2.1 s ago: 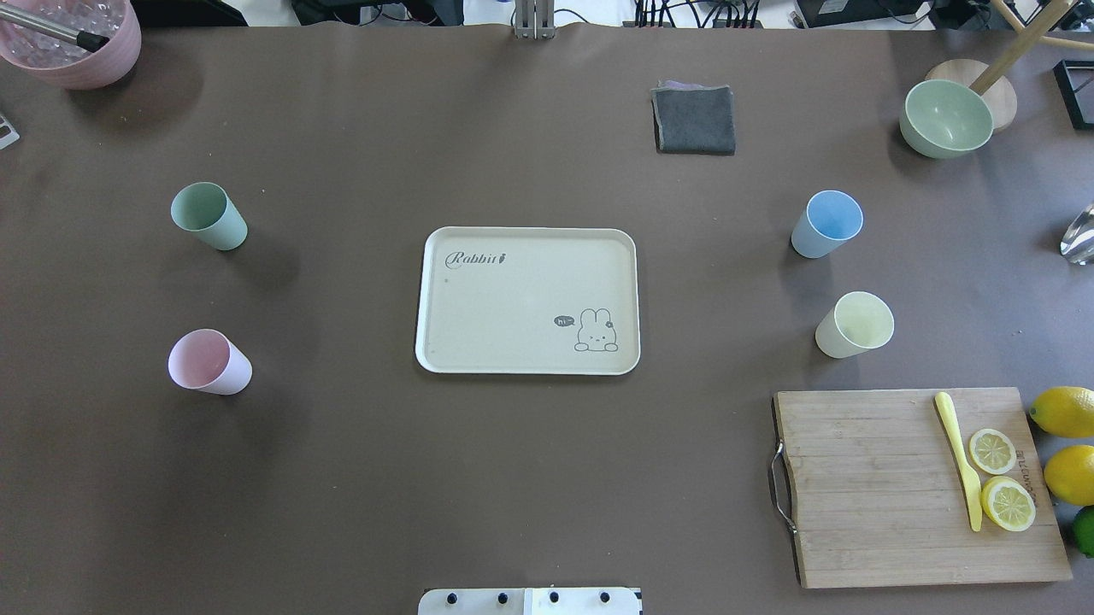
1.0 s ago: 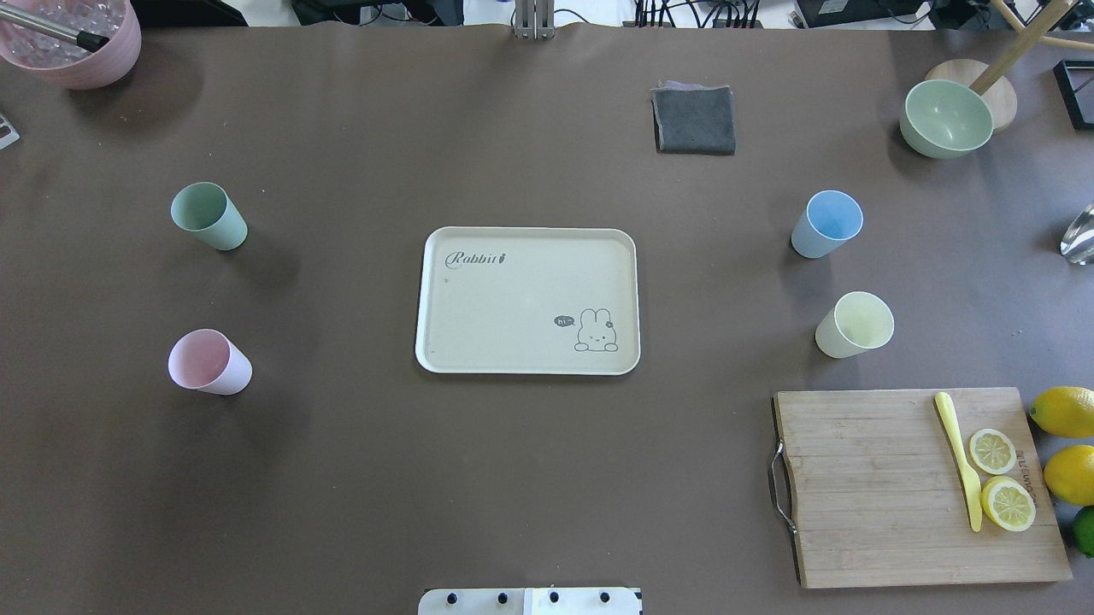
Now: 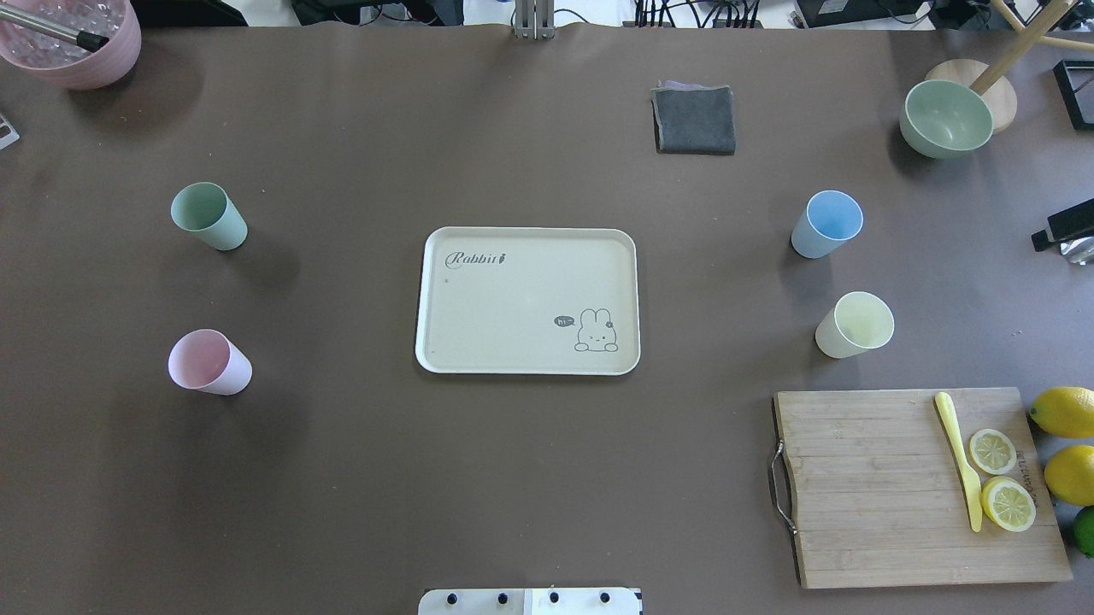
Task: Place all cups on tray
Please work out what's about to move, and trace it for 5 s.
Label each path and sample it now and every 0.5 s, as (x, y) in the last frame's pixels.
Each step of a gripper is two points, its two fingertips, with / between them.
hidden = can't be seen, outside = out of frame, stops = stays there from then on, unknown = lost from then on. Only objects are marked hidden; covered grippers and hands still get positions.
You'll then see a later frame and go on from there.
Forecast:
pink cup: (210, 362) (210, 362) (210, 362) (210, 362) (210, 362) (210, 362) (240, 358) (329, 326) (412, 299) (445, 309) (447, 313)
pale yellow cup: (855, 325) (855, 325) (855, 325) (855, 325) (852, 329) (837, 322) (750, 303) (662, 315) (613, 330) stops
robot's left gripper: outside outside (34, 288)/(102, 286) (62, 304)/(130, 303) (110, 337)/(177, 337) (139, 367)/(195, 370) (208, 366)/(211, 367) (309, 324)/(311, 324) (388, 300)/(390, 300) (421, 315)/(423, 315) (414, 318)/(429, 315)
robot's right gripper: (1038, 245)/outside (946, 273)/(1008, 274) (902, 303)/(958, 300) (868, 324)/(917, 319) (877, 330)/(882, 329) (863, 323)/(865, 322) (776, 302)/(778, 302) (678, 319)/(680, 319) (635, 335)/(638, 335) (648, 290)/(683, 292) (799, 207)/(861, 203)

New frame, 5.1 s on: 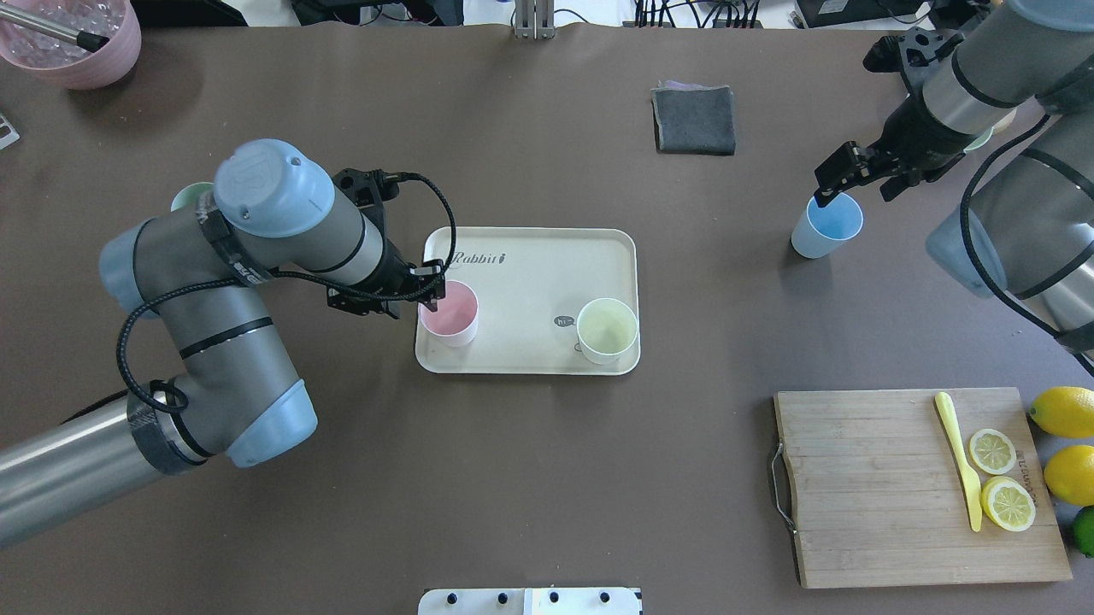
blue cup: (827, 224) (827, 224) (827, 224) (814, 222) (738, 211) (650, 237) (620, 262) stops
green cup: (209, 215) (209, 215) (209, 215) (209, 215) (209, 215) (211, 215) (230, 214) (331, 216) (425, 219) (442, 228) (456, 236)
robot's left gripper: (402, 311)/(428, 306) (268, 243)/(336, 237) (141, 191)/(211, 193) (96, 180)/(161, 188) (118, 188)/(172, 195) (162, 211)/(204, 215) (202, 208)/(204, 208) (271, 174)/(273, 174) (404, 226)/(406, 226) (434, 237)/(436, 237) (365, 219)/(416, 210)
robot's right gripper: (815, 203)/(877, 197) (843, 202)/(903, 197) (841, 216)/(896, 212) (840, 222)/(848, 222) (758, 215)/(760, 215) (671, 241)/(672, 241) (643, 265)/(646, 265) (627, 257)/(651, 259) (659, 193)/(720, 202) (704, 186)/(765, 195) (734, 174)/(796, 181)

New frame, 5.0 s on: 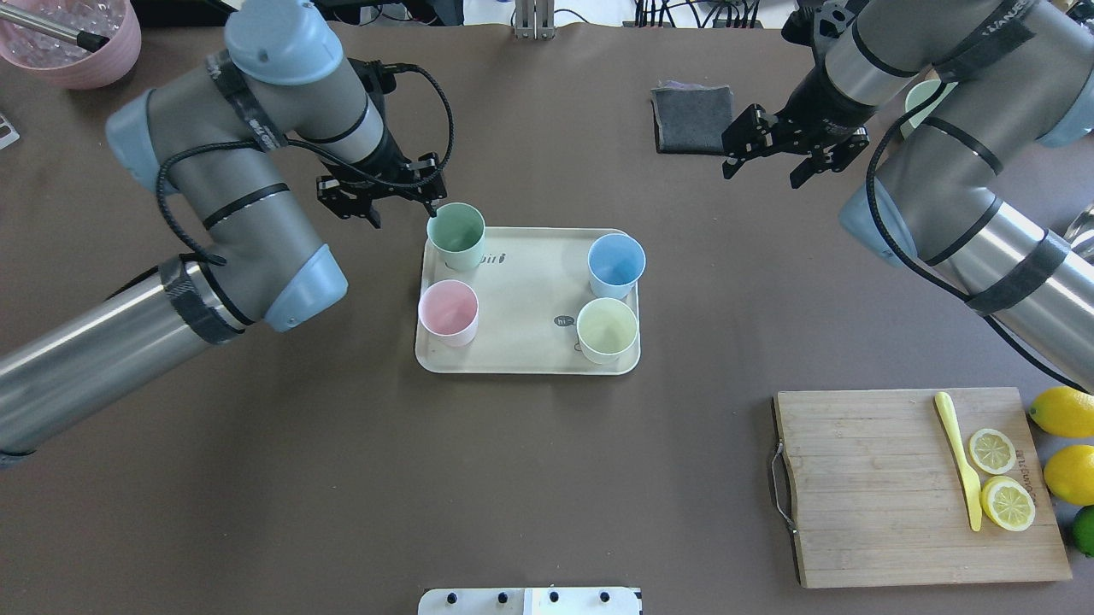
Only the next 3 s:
robot's left gripper: (377, 221)/(425, 213) (174, 195)/(245, 198) outside outside outside outside outside
robot's right gripper: (728, 176)/(790, 183) (840, 161)/(902, 161) (1001, 180)/(1060, 170) (1083, 215)/outside (1092, 222)/outside stops

